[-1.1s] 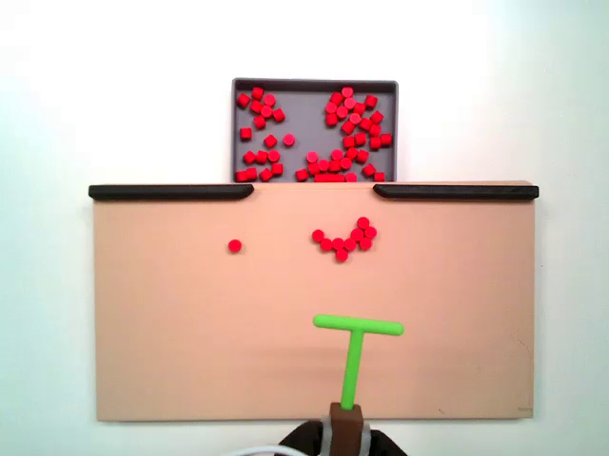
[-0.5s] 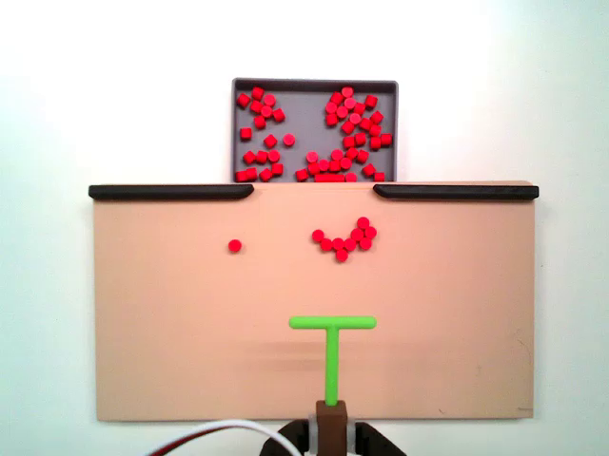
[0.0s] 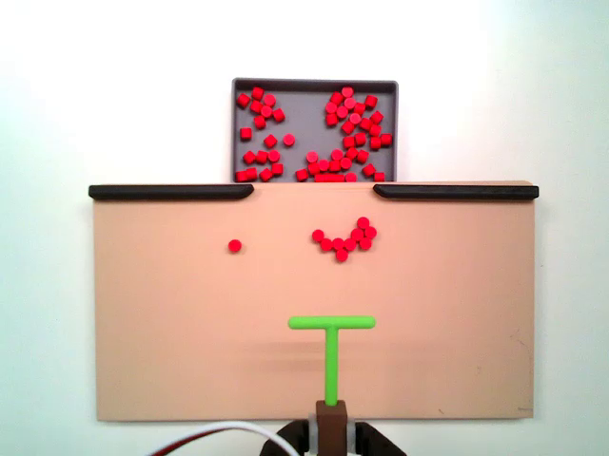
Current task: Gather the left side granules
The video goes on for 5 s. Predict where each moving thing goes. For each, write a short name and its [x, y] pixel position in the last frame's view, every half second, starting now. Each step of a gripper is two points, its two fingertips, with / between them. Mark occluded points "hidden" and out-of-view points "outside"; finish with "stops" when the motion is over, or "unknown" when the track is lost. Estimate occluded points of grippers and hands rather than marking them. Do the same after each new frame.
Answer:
green T-shaped pusher with brown handle: [331, 369] [331, 369] [331, 369] [333, 369] [340, 370] [307, 372] [217, 340] [179, 295] [168, 281] [167, 274] [178, 263]
black robot gripper: [312, 419]/[351, 422] [312, 419]/[351, 422] [312, 418]/[351, 421] [313, 418]/[352, 422] [310, 415]/[347, 428] [266, 401]/[294, 427] [172, 353]/[193, 383] [129, 299]/[144, 331] [117, 278]/[126, 310] [116, 267]/[122, 299] [129, 253]/[134, 285]

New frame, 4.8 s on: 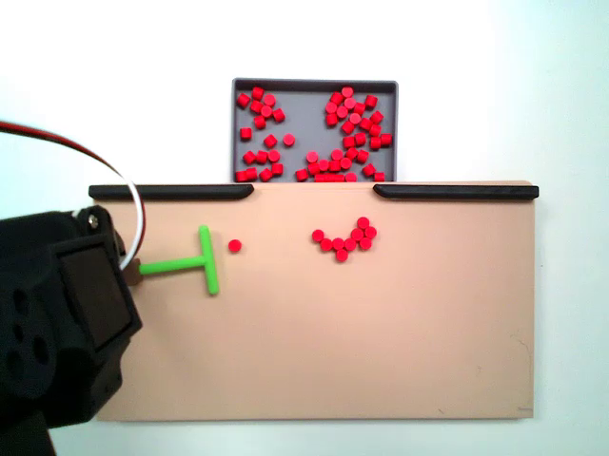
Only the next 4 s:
green T-shaped pusher with brown handle: [170, 266] [188, 257] [223, 249] [257, 241] [222, 250] [188, 259] [220, 293] [268, 335] [307, 368]
red cylindrical granule: [235, 246] [238, 246] [271, 240] [304, 235] [310, 233] [317, 231] stops
black robot gripper: [121, 257]/[126, 290] [142, 246]/[146, 277] [182, 238]/[185, 268] [222, 229]/[225, 258] [181, 246]/[189, 277] [140, 263]/[153, 295] [180, 313]/[202, 335] [241, 371]/[272, 381] [290, 417]/[328, 418]

